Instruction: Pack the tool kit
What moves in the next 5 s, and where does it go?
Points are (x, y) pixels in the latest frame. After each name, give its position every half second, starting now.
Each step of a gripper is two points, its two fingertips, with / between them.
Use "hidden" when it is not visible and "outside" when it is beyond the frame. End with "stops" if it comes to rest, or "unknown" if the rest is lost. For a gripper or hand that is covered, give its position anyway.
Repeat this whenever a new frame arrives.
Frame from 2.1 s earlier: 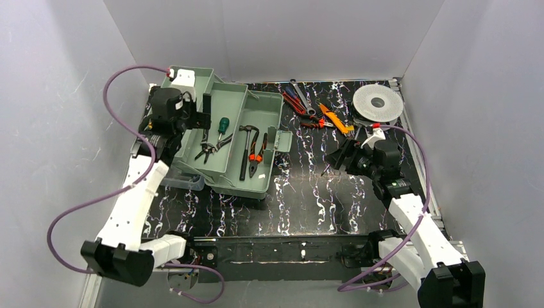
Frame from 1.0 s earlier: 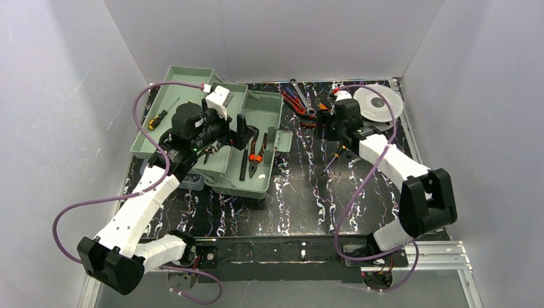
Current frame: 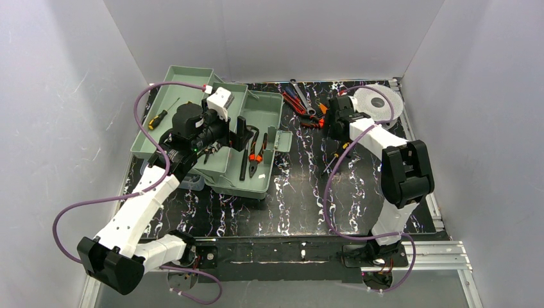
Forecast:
yellow and black screwdriver: (337, 158) (336, 157) (330, 156) (312, 154) (292, 160) (275, 151) (272, 150) (245, 137) (203, 116) (172, 96) hidden
robot's left gripper: (232, 120)/(254, 133) (237, 123)/(257, 135) (246, 129)/(265, 141) (263, 133)/(278, 143) (274, 137)/(285, 144) (277, 139)/(280, 141) (275, 141)/(277, 143) (233, 98)/(238, 100) (188, 84)/(193, 87) (178, 71)/(191, 80) (176, 72)/(206, 79)
robot's right gripper: (327, 135)/(346, 139) (334, 143)/(349, 149) (334, 148)/(339, 151) (310, 141)/(313, 141) (278, 158)/(280, 155) (270, 150)/(273, 147) (268, 150)/(275, 143) (289, 151)/(299, 144) (297, 161)/(308, 157) (297, 161)/(308, 156) (285, 150)/(304, 151)

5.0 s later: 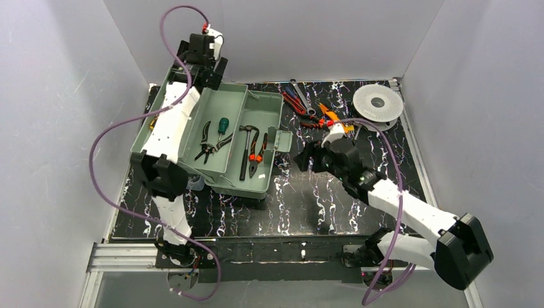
green toolbox with clear lid: (211, 136) (211, 136) (211, 136) (221, 136) (234, 138) (235, 138) (235, 138) (232, 136) (232, 136) (233, 136) (236, 133)
yellow and black screwdriver: hidden (167, 92) (167, 92) (171, 98) (181, 103) (183, 104) (182, 104) (177, 104) (177, 104) (178, 104) hidden
robot's left gripper: (182, 69)/(207, 79) (161, 115)/(193, 119) (157, 150)/(188, 150) (181, 148)/(209, 152) (187, 124)/(212, 121) (144, 114)/(149, 93) (157, 137)/(154, 116) (176, 162)/(179, 148) (171, 164)/(176, 159) (174, 159)/(175, 159) (172, 147)/(172, 147)
robot's right gripper: (294, 158)/(312, 156) (273, 155)/(291, 157) (269, 166)/(276, 166) (289, 160)/(289, 160) (302, 160)/(303, 160) (301, 159)/(302, 159) (299, 159)/(299, 159) (295, 156)/(295, 156) (295, 156)/(295, 156) (290, 157)/(297, 158) (293, 165)/(306, 165)

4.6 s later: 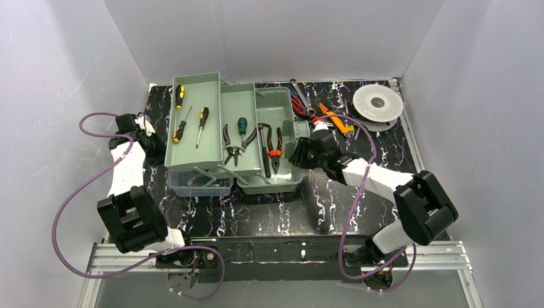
green toolbox with clear lid: (234, 135) (237, 132) (241, 129) (250, 127) (258, 131) stops
yellow and black screwdriver: (178, 104) hidden hidden (226, 92) hidden hidden (252, 104) stops
robot's left gripper: (174, 158)/(174, 158) (172, 146)/(172, 146) (187, 121)/(188, 121) (241, 113)/(244, 114) (299, 138)/(315, 142) (275, 120)/(291, 119) (221, 114)/(244, 110) (236, 123)/(255, 121) stops
robot's right gripper: (289, 159)/(297, 160) (294, 165)/(306, 165) (307, 161)/(320, 163) (309, 159)/(325, 162) (310, 158)/(328, 162) (320, 155)/(334, 160) (308, 155)/(308, 155) (292, 142)/(292, 142) (293, 138)/(293, 138) (293, 137)/(293, 137) (295, 134)/(295, 134)

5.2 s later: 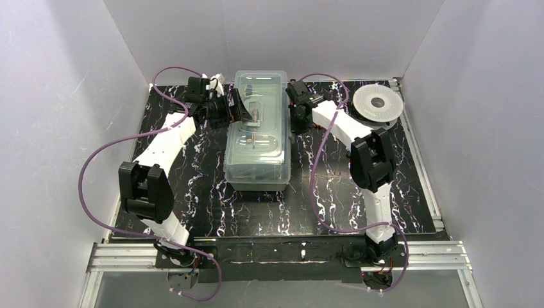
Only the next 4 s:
robot's left gripper: (235, 124)/(253, 120) (233, 123)/(251, 118) (229, 121)/(249, 117) (193, 110)/(220, 111) (182, 120)/(209, 117) (183, 131)/(208, 130) (192, 150)/(215, 154) (191, 159)/(213, 161) (190, 157)/(212, 157)
robot's right gripper: (295, 134)/(295, 134) (286, 140)/(286, 140) (284, 146)/(284, 146) (326, 130)/(341, 129) (362, 146)/(384, 151) (367, 150)/(389, 156) (359, 148)/(381, 150) stops

